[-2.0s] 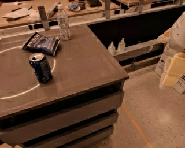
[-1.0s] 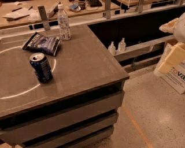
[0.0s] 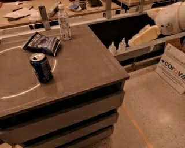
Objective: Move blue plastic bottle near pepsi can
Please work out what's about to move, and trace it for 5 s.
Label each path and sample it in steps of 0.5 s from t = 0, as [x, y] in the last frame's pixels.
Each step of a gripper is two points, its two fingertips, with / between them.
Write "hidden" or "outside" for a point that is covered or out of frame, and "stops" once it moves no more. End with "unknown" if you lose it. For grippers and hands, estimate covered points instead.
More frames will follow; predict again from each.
clear plastic water bottle: [64, 23] [64, 23] [64, 23] [64, 23] [64, 23] [64, 23] [64, 23] [64, 23] [64, 23] [62, 24] [58, 25]
robot gripper with yellow fingers: [130, 43]/[148, 12] [116, 35]/[135, 8] [114, 36]/[133, 9] [103, 34]/[121, 12] [93, 33]/[111, 15] [85, 33]/[102, 17] [75, 33]/[91, 19] [66, 33]/[80, 17] [60, 32]/[74, 15] [56, 30]/[67, 17] [54, 26]/[59, 21]

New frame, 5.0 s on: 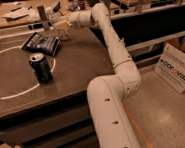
clear plastic water bottle: [58, 25] [65, 21] [72, 17] [76, 15] [77, 18] [74, 21] [69, 24] [61, 31] [55, 40] [51, 48] [51, 51]
robot gripper with yellow fingers: [54, 26]/[59, 21] [61, 21]/[65, 16] [68, 16]/[71, 11] [73, 13]/[76, 9] [73, 16]/[76, 11] [70, 18]/[73, 13] [66, 22]/[69, 16] [59, 29]/[62, 23] [53, 37]/[56, 31] [49, 45]/[52, 39] [48, 48]/[51, 43]

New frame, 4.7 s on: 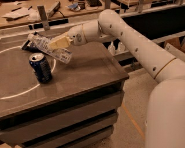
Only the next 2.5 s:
clear plastic water bottle: [51, 49] [51, 52] [53, 55] [54, 60] [55, 65] [55, 65]
robot gripper with yellow fingers: [48, 46]/[51, 41] [48, 49]/[51, 44] [48, 51]/[53, 45] [48, 54]/[57, 44] [51, 56]/[65, 40] [60, 54]/[76, 38]

